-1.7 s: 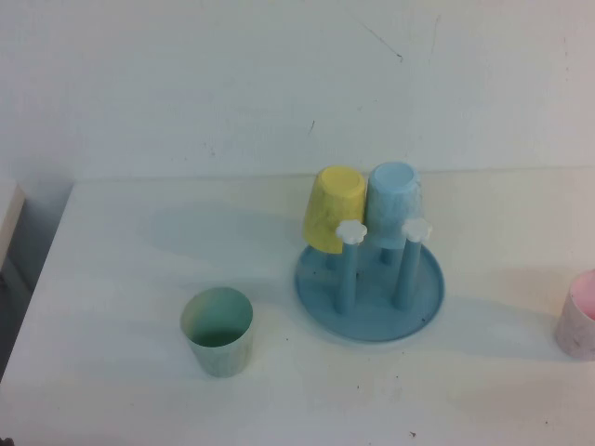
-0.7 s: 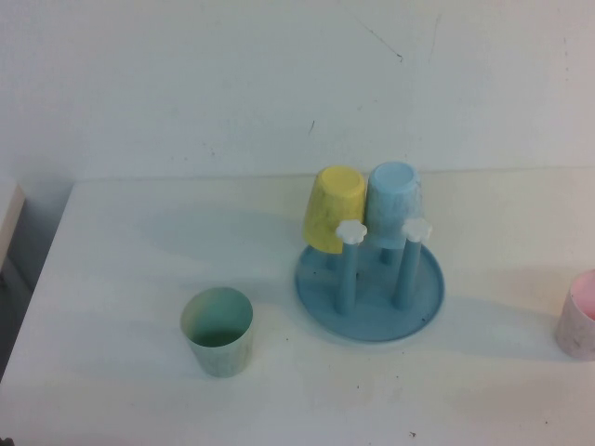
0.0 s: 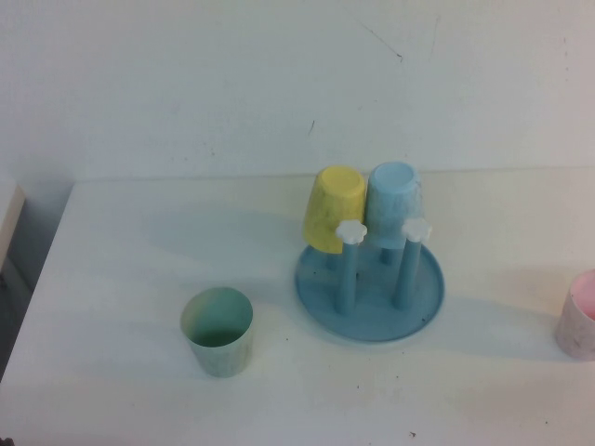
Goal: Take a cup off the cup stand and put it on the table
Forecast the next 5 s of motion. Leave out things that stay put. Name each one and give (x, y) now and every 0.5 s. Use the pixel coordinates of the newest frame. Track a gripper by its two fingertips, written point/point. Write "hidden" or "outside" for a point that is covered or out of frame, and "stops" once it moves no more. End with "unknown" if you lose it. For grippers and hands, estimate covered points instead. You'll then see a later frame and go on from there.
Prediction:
robot's right gripper: outside outside outside outside outside outside outside outside outside outside (512, 190)/(513, 189)

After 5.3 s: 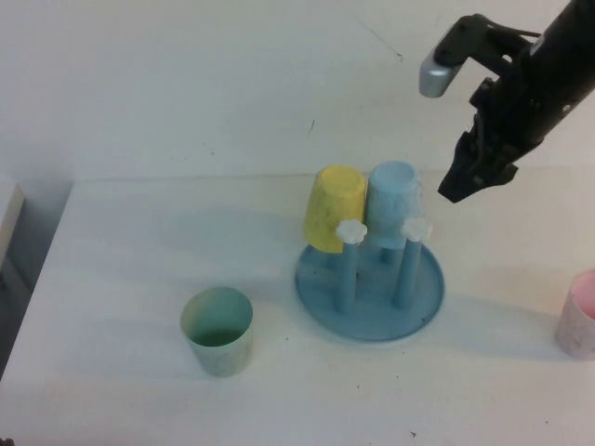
light blue cup: (394, 205) (394, 205) (394, 205) (394, 205) (427, 106) (451, 211) (458, 265) (460, 211) (461, 197) stops
robot's left gripper: outside outside outside outside outside outside outside outside outside outside (190, 359)/(190, 360)
robot's right gripper: (447, 196)/(461, 173) (398, 195)/(417, 160) (389, 199)/(408, 166) (389, 211)/(407, 181) (423, 77)/(454, 44) (459, 254)/(478, 255) (478, 234)/(475, 289) (486, 167)/(475, 234) (487, 156)/(476, 221) stops

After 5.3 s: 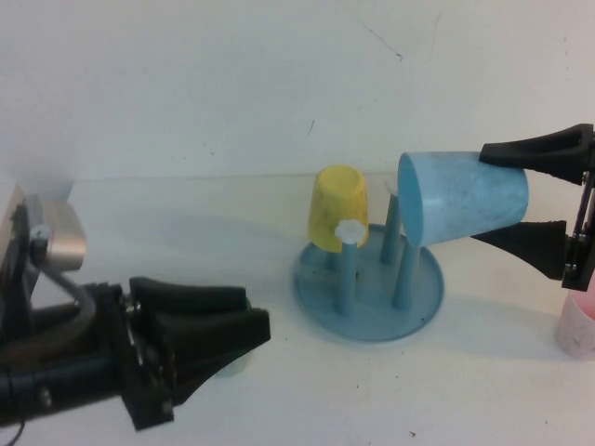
light blue cup: (461, 198) (461, 198) (464, 193) (468, 184) (467, 181) (466, 181) (465, 180) (441, 231) (323, 315) (288, 359) (289, 372)
robot's left gripper: (251, 300)/(267, 317) (374, 227)/(394, 247) (443, 191)/(469, 210) (501, 199)/(510, 203) (500, 198)/(508, 202) (499, 199)/(507, 204) (499, 198)/(508, 203) (482, 250)/(484, 252) (319, 376)/(321, 380) (293, 398)/(294, 401) (293, 420)/(295, 423)
robot's right gripper: (486, 157)/(477, 219) (486, 157)/(477, 219) (486, 158)/(477, 219) (489, 152)/(485, 203) (487, 154)/(483, 201) (487, 155)/(484, 199) (485, 159)/(485, 191) (552, 147)/(552, 182) (551, 155)/(554, 187) (545, 172)/(551, 200) (545, 173)/(551, 201)

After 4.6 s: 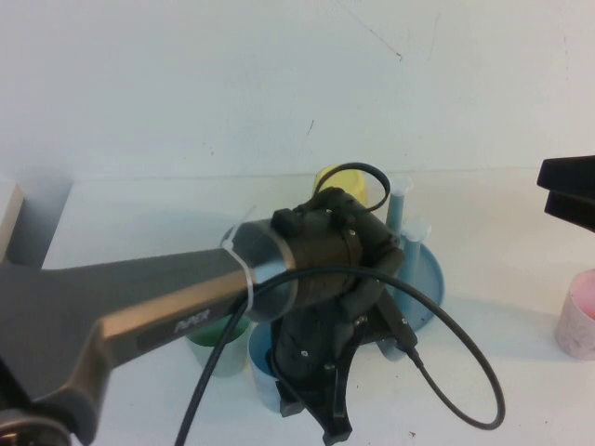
light blue cup: (286, 366) (290, 373) (304, 381) (313, 385) stops
robot's left gripper: (292, 409)/(293, 412) (294, 422)/(296, 425) (308, 380)/(332, 419) (324, 305)/(335, 319) (239, 386)/(240, 386) outside outside outside outside stops
robot's right gripper: (545, 172)/(551, 201) (545, 173)/(551, 201) (545, 173)/(551, 201) (543, 178)/(550, 205) (541, 187)/(549, 212) (552, 180)/(552, 180) outside outside outside outside outside

